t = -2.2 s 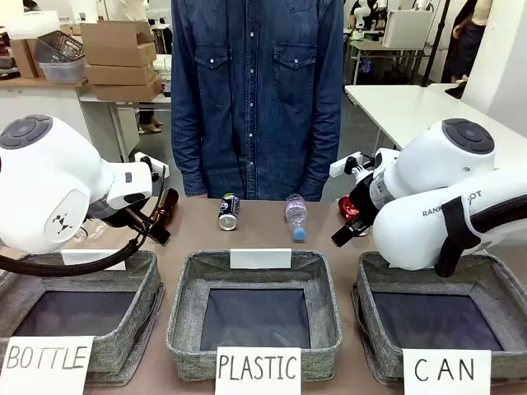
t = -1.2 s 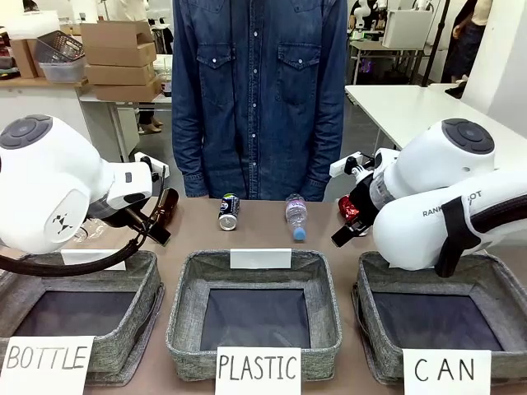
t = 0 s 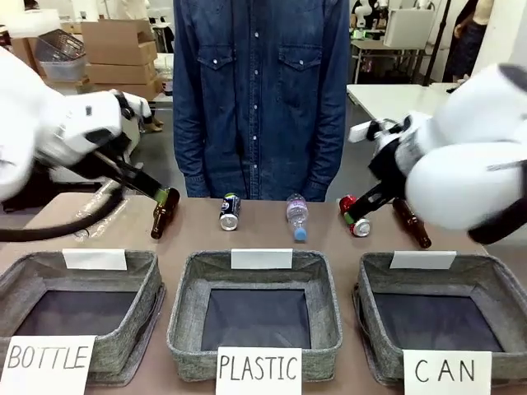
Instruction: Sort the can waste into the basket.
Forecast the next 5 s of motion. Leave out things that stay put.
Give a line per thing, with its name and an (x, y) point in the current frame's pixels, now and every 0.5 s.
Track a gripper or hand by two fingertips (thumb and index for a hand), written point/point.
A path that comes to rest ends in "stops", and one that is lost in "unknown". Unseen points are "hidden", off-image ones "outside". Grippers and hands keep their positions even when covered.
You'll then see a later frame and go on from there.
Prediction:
brown glass bottle: (164, 212) (164, 212) (164, 212) (164, 212) (164, 212) (164, 212) (182, 203) (220, 112) (240, 53) (185, 139) (94, 269)
hand on the left: outside outside outside outside (209, 200)/(203, 208) (191, 205)/(178, 209) (194, 197)/(173, 207) (215, 112)/(214, 118) (225, 56)/(238, 60) (180, 129)/(173, 146) (106, 253)/(72, 283)
robot's left gripper: (156, 196)/(126, 181) (114, 178)/(81, 154) (79, 172)/(61, 175) (7, 145)/(17, 185) (16, 150)/(24, 190) (11, 151)/(18, 190) (12, 152)/(19, 191) (12, 151)/(19, 190) (12, 151)/(19, 190) (12, 151)/(19, 190) outside/(0, 183)
robot's right gripper: (378, 198)/(349, 215) (419, 160)/(385, 177) (421, 195)/(401, 183) (490, 163)/(508, 111) (479, 181)/(489, 134) (468, 174)/(454, 140) (448, 180)/(412, 170) (439, 177)/(404, 174) (391, 179)/(361, 180) (369, 208)/(340, 208) (363, 217)/(335, 217)

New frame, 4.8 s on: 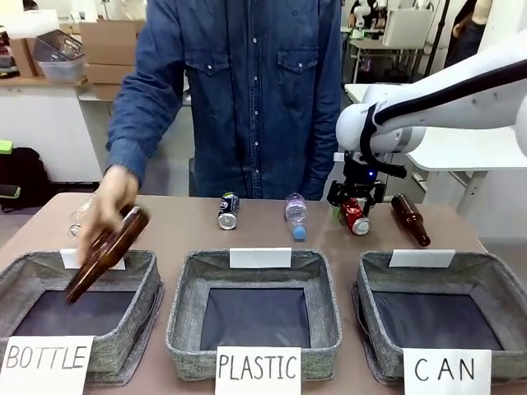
brown glass bottle: (110, 251) (72, 297) (65, 305) stops
crushed red can: (353, 215) (354, 216) (356, 215) (358, 214) (362, 205) (425, 175) (472, 217) (472, 241) (465, 249) (429, 298) (427, 323)
small plastic bottle with blue cap: (296, 216) (296, 216) (296, 216) (296, 216) (296, 216) (296, 216) (296, 216) (296, 216) (293, 212) (275, 191) (255, 104)
hand on the left: (118, 230)/(82, 260) (88, 289)/(58, 316) (133, 250)/(113, 268) (196, 185)/(188, 193) outside outside outside outside outside outside outside
hand on the right: outside outside outside outside outside outside outside outside (283, 176)/(288, 186) (264, 169)/(281, 193) (258, 89)/(241, 111)
robot's left gripper: (12, 151)/(19, 190) outside outside stops
robot's right gripper: (364, 217)/(335, 217) (364, 216)/(335, 216) (358, 218)/(347, 218) (355, 219)/(353, 219) (356, 218)/(352, 219) (407, 185)/(406, 185) (467, 242)/(466, 243) (457, 262)/(457, 262) (465, 245)/(453, 264) (464, 246)/(452, 265) (465, 241)/(451, 263)

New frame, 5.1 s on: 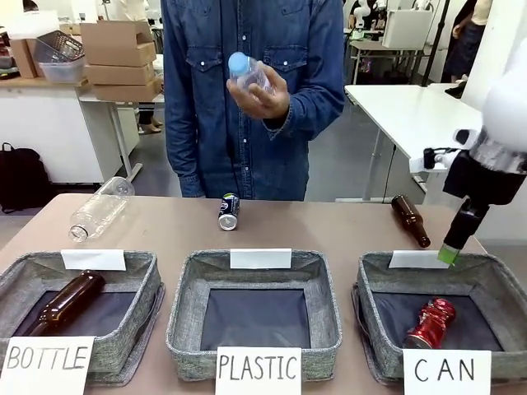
crushed red can: (431, 324) (417, 320) stops
small plastic bottle with blue cap: (250, 77) (250, 69) (231, 105) (221, 287) (243, 314) (248, 313) stops
hand on the right: (259, 63)/(229, 83) (265, 59)/(227, 71) (240, 91)/(210, 120) (217, 268)/(225, 295) (229, 287)/(241, 315) (259, 160)/(257, 165) (289, 200)/(293, 208) (288, 200)/(292, 209) (309, 205)/(318, 212) (355, 214)/(377, 218) (393, 223)/(424, 224)
robot's left gripper: outside outside outside outside outside (36, 163)/(22, 201) (207, 222)/(176, 230) (209, 218)/(178, 227) (235, 208)/(203, 212) (247, 216)/(216, 218) (236, 223)/(231, 224)
robot's right gripper: (461, 240)/(447, 260) (444, 195)/(442, 180) (431, 168)/(445, 131) (441, 172)/(454, 138) stops

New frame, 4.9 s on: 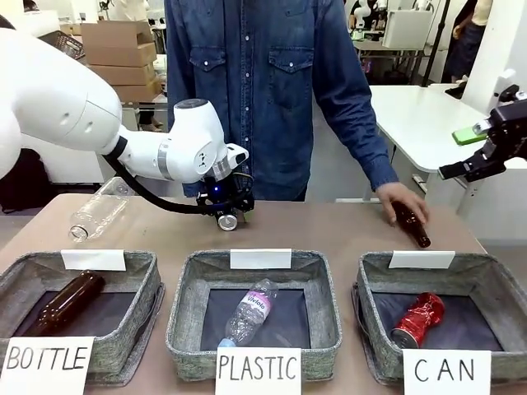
black Pepsi can: (229, 211) (229, 211) (204, 206) (138, 193) hidden hidden hidden hidden hidden hidden (162, 196)
brown glass bottle: (410, 220) (368, 191) (292, 124) (263, 67) (229, 69) (190, 72) (133, 158) (91, 296) (102, 312) stops
hand on the left: outside outside outside (231, 161)/(231, 172) (218, 112)/(215, 127) (197, 84)/(185, 101) (152, 155)/(123, 169) (109, 296)/(62, 305) (152, 254)/(120, 264) (203, 172)/(198, 181) outside
hand on the right: (393, 222)/(424, 223) (355, 188)/(372, 199) (288, 113)/(279, 136) (273, 62)/(240, 76) (281, 108)/(262, 120) (295, 165)/(291, 175) (302, 200)/(308, 205) (299, 199)/(306, 200) (296, 199)/(302, 202) (290, 200)/(295, 207) (283, 200)/(288, 207)
robot's left gripper: (240, 223)/(229, 224) (234, 222)/(233, 222) (234, 220)/(220, 221) (156, 208)/(141, 209) (33, 148)/(27, 163) outside outside outside outside outside (150, 217)/(145, 222)
robot's right gripper: (441, 174)/(454, 139) (441, 174)/(454, 139) (441, 174)/(454, 139) (441, 174)/(454, 139) (441, 174)/(454, 139) (442, 174)/(455, 139) (441, 174)/(454, 140) (441, 174)/(454, 140) (441, 174)/(454, 140) (444, 174)/(457, 139) outside

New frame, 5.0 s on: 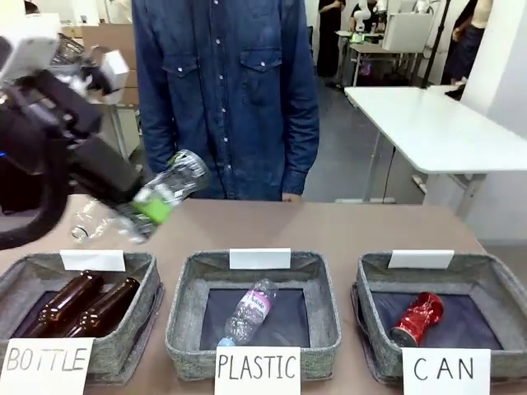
crushed red can: (417, 320) (417, 320) (417, 320) (417, 320) (417, 320) (417, 320) (414, 311) stops
black Pepsi can: (162, 196) (240, 202) (318, 208) (426, 245) (442, 262) (436, 300) (414, 337) stops
large clear plastic bottle: (102, 209) hidden hidden (102, 209) (177, 172) (247, 123) (249, 41) (249, 39) (249, 70) (250, 168) (252, 284)
hand on the left: outside outside outside (129, 184)/(99, 188) (186, 149)/(170, 168) (241, 100)/(236, 136) (222, 46)/(248, 70) outside (221, 76)/(250, 104) (232, 155)/(247, 180) (246, 255)/(243, 276)
robot's left gripper: (150, 217)/(145, 222) (314, 218)/(301, 213) (296, 203)/(284, 199) (420, 267)/(404, 252) (453, 301)/(441, 280) (450, 298)/(434, 270) (455, 296)/(428, 254) (381, 228)/(350, 206) (139, 145)/(127, 156) (15, 131)/(9, 176) (12, 127)/(5, 171)

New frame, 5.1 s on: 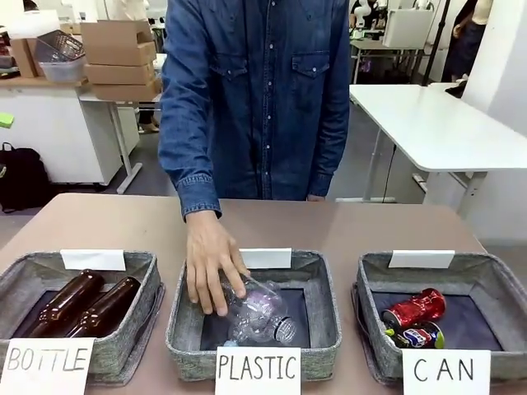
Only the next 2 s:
small plastic bottle with blue cap: (252, 316) (272, 331) stops
large clear plastic bottle: (252, 307) (255, 295) (255, 289) stops
hand on the left: (249, 275)/(242, 295) (239, 240)/(218, 263) (220, 188)/(202, 197) (211, 195)/(203, 199) outside

